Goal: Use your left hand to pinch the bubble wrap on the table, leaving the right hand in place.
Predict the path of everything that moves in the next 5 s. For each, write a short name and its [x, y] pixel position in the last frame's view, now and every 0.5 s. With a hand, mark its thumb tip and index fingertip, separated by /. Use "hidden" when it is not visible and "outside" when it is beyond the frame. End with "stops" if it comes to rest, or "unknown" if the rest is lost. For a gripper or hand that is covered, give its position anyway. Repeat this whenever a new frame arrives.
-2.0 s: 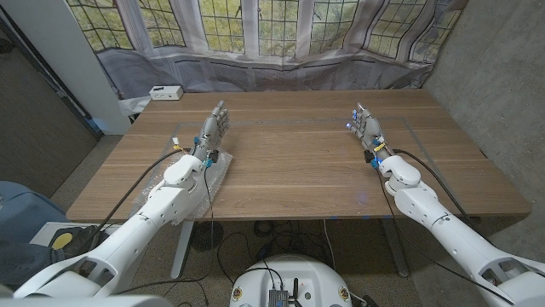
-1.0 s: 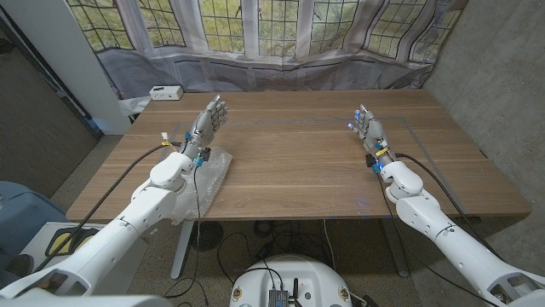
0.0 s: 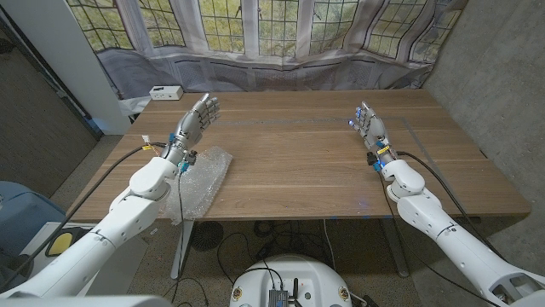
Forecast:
left robot hand: [208, 94]/[215, 99] [201, 97]/[210, 100] [194, 100]/[205, 101] [191, 105]/[199, 104] [190, 113]/[191, 105] [193, 123]/[183, 108] [193, 128]/[177, 112] [196, 132]/[178, 117] [201, 137]/[183, 122] [207, 148]/[189, 126] [211, 155]/[196, 132]
right robot hand: [363, 102]/[358, 109] [362, 103]/[358, 110] [362, 104]/[358, 111] [361, 104]/[356, 112] [358, 105]/[355, 112] [357, 105]/[354, 113] [357, 109]/[354, 115] [358, 110]/[355, 117] [357, 111]/[353, 119] stops

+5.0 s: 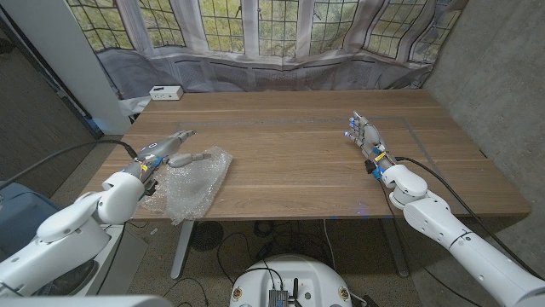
clear bubble wrap sheet: [188, 182] [188, 182] [188, 182] [188, 182] [189, 182] [188, 181] [187, 180] [186, 178] [185, 177] [183, 170] [180, 162]
left robot hand: [211, 155]/[196, 132] [214, 163]/[201, 138] [217, 170]/[207, 144] [219, 177]/[211, 150] [218, 182]/[213, 157] [214, 182]/[213, 159] [210, 181]/[210, 160] [207, 179]/[208, 161] [203, 177]/[205, 163] [199, 169]/[202, 156] [196, 160]/[200, 147]

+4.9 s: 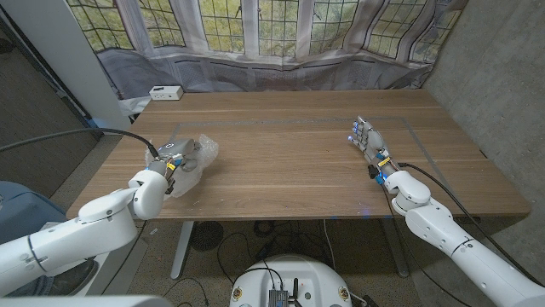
clear bubble wrap sheet: [181, 164] [179, 155] [181, 156] [183, 156] [183, 156] [182, 156] [181, 155] [183, 153] [186, 154] stops
left robot hand: [197, 162]/[200, 148] [195, 153]/[198, 139] [198, 153]/[199, 140] [199, 153]/[202, 140] [202, 151]/[203, 138] [203, 150]/[204, 135] [203, 149]/[204, 134] [202, 150]/[206, 135] [203, 150]/[208, 137] stops

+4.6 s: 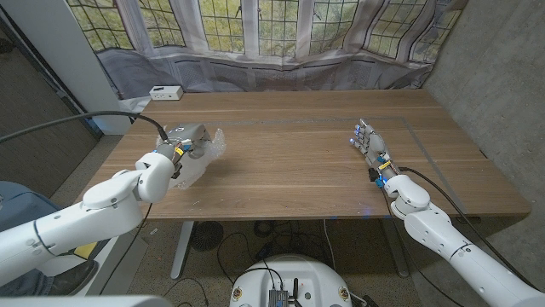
clear bubble wrap sheet: [189, 154] [189, 156] [188, 157] [189, 159] [191, 163] [193, 166] [194, 168] [196, 171] [198, 172] [203, 172] [205, 172]
left robot hand: [204, 151]/[209, 140] [205, 151]/[209, 138] [206, 152]/[208, 136] [207, 153]/[209, 137] [208, 156]/[211, 141] [210, 161]/[213, 145] [212, 165]/[215, 150] [214, 170]/[218, 155] [216, 172]/[219, 154] [222, 172]/[220, 149] [230, 165]/[218, 144]

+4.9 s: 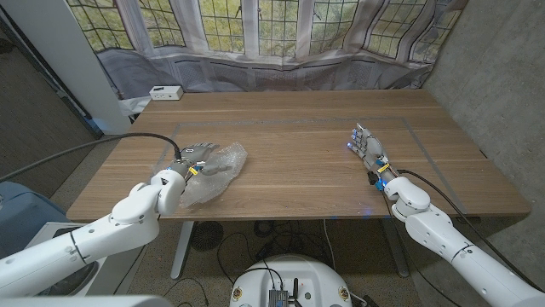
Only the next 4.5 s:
left robot hand: [230, 167]/[219, 145] [229, 158]/[217, 139] [229, 149]/[215, 133] [228, 138]/[213, 126] [227, 131]/[214, 121] [226, 122]/[217, 115] [226, 113]/[220, 109] [222, 107]/[221, 109] stops
right robot hand: [358, 124]/[354, 130] [358, 123]/[355, 130] [358, 123]/[355, 130] [359, 123]/[355, 130] [360, 120]/[355, 125] [361, 116]/[355, 120] [363, 112]/[354, 116] [363, 110]/[354, 112] [360, 110]/[352, 114] [359, 111]/[350, 116]

